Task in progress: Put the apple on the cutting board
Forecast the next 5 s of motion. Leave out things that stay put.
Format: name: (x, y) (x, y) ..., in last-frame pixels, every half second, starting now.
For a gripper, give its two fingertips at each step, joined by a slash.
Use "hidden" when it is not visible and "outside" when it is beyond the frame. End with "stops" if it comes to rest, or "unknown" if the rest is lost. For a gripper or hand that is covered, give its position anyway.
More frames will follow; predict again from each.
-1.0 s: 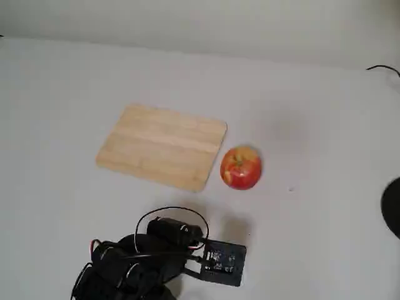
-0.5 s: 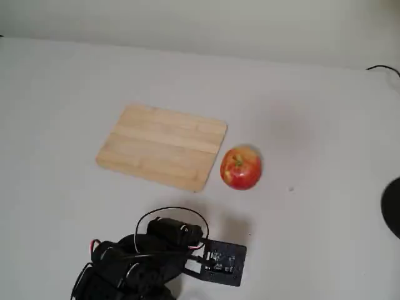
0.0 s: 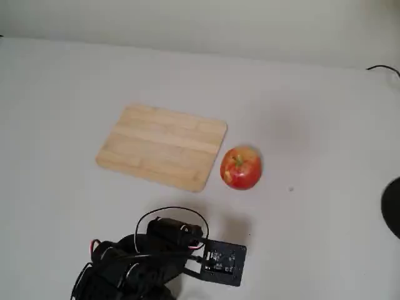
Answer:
red apple: (241, 167) (241, 167) (241, 167) (241, 168) (242, 169) (214, 157) (179, 143) (147, 135) (144, 137) stops
black robot gripper: (199, 229)/(196, 232) (201, 203)/(199, 207) (189, 139)/(187, 144) (212, 135)/(207, 153) (244, 146)/(235, 181) (219, 137)/(214, 175) (180, 124)/(181, 161) (148, 117)/(151, 154) (145, 118)/(149, 154) (143, 96)/(148, 132) (139, 23)/(140, 37)

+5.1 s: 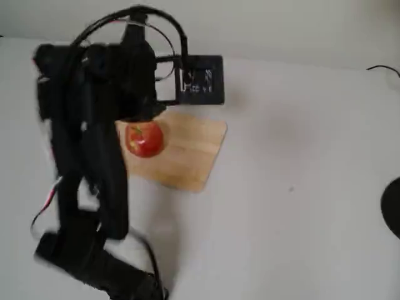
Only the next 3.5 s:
black robot gripper: (139, 9)/(139, 17) (166, 102)/(164, 107) (176, 174)/(174, 179) (182, 218)/(180, 222) stops

